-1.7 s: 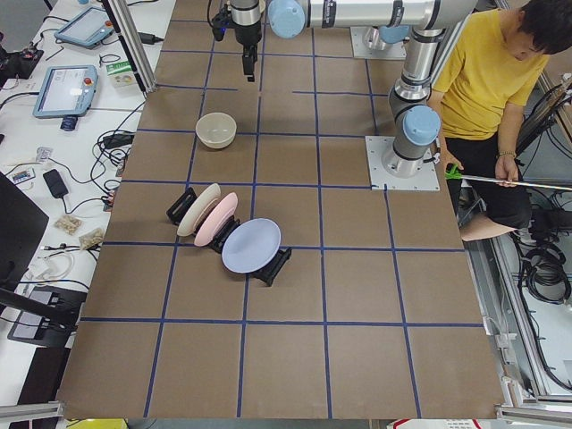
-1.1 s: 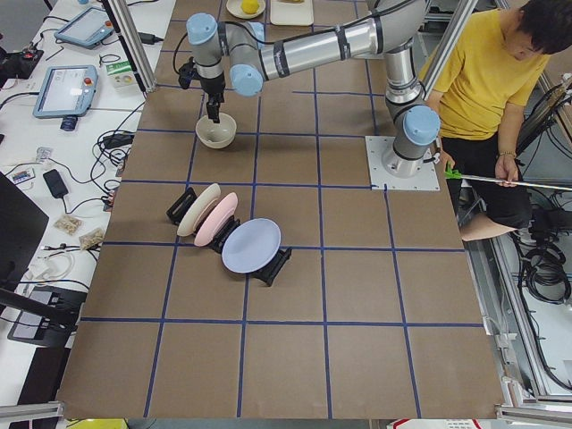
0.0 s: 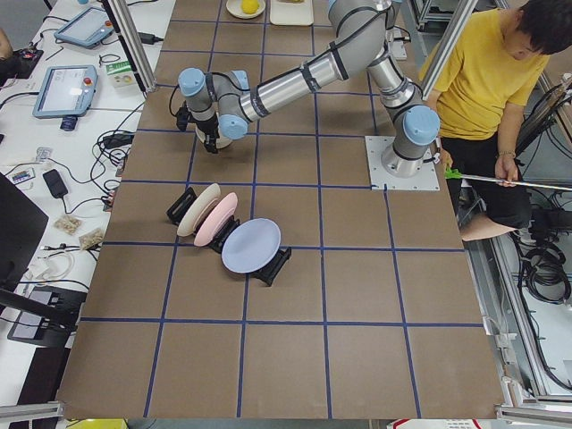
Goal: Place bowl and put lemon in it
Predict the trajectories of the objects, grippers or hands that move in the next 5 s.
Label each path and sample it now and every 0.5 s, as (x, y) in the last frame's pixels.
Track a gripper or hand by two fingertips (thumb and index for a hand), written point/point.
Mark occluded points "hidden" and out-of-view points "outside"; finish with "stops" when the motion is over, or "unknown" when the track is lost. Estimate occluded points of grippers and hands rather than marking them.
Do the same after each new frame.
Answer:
cream bowl: (215, 131) (215, 129) (215, 128) (223, 116) (238, 95) (253, 74) (254, 77) stops
right gripper: (213, 154)/(213, 145) (213, 150)/(213, 143) (213, 146)/(213, 141) (220, 133)/(220, 129) (236, 110)/(236, 107) (251, 88)/(251, 85) (250, 88)/(251, 84) (250, 88)/(250, 83) (255, 83)/(255, 78) (266, 74)/(266, 68) (267, 69)/(267, 64)
hand of person in yellow on the left: (450, 164)/(445, 171) (451, 165)/(445, 171) (451, 165)/(446, 171) (451, 166)/(446, 171) (451, 166)/(446, 171) (451, 166)/(446, 172) (455, 166)/(447, 171) (459, 166)/(447, 171) (461, 162)/(450, 167) (462, 153)/(453, 160) (466, 148)/(460, 156)
second person's hand: (7, 55)/(13, 53) (15, 49)/(22, 48) (24, 43)/(32, 43) (27, 40)/(36, 40) (26, 40)/(34, 40) (24, 39)/(32, 39) (26, 42)/(33, 41) (28, 44)/(34, 43) stops

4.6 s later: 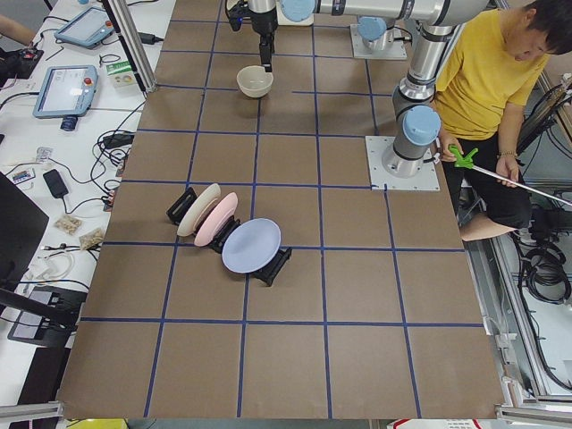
yellow lemon: hidden hidden hidden (247, 27) (248, 43) (250, 60) (252, 72) (253, 78) (254, 82) stops
reacher stick with green handle: (518, 184) (520, 184) (520, 184) (520, 184) (508, 193) (495, 202) (485, 206) (477, 203) (478, 205) (480, 208) (481, 211)
left gripper: outside outside outside (245, 31)/(247, 23) (247, 48)/(248, 40) (248, 66)/(250, 57) (250, 78)/(252, 68) (251, 83)/(253, 73) (252, 87)/(253, 75) outside outside
hand of person in yellow on the left: (462, 152)/(454, 159) (467, 147)/(461, 155) (471, 144)/(466, 152) (474, 141)/(471, 149) (487, 144)/(482, 152) (500, 146)/(493, 155) (508, 149)/(498, 158) (508, 151)/(496, 160) (515, 159)/(503, 168) (514, 163)/(503, 172) (509, 164)/(500, 173)
hand of person in yellow on the right: (502, 177)/(508, 186) (503, 177)/(508, 186) (503, 176)/(509, 185) (503, 175)/(509, 185) (495, 182)/(500, 193) (487, 189)/(491, 200) (480, 194)/(482, 205) (476, 195)/(474, 206) (477, 196)/(474, 208) stops
second person's hand: (30, 46)/(36, 44) (31, 44)/(38, 41) (23, 49)/(30, 46) (13, 54)/(21, 52) (8, 55)/(15, 53) (3, 55)/(9, 53) (1, 54)/(6, 54) (1, 54)/(5, 54) (1, 54)/(6, 54) (2, 55)/(8, 54) (4, 56)/(12, 54)

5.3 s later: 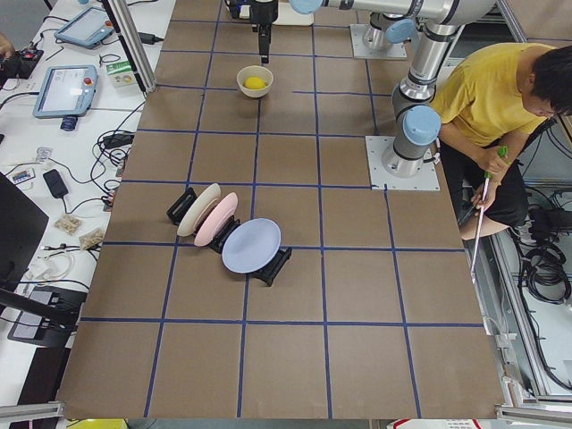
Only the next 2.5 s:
reacher stick with green handle: (482, 213) (482, 214) (483, 215) (483, 216) (487, 226) (490, 236)
hand of person in yellow on the left: (506, 164)/(498, 173) (505, 164)/(497, 173) (504, 164)/(496, 172) (503, 164)/(495, 172) (492, 159)/(485, 168) (481, 154)/(475, 164)

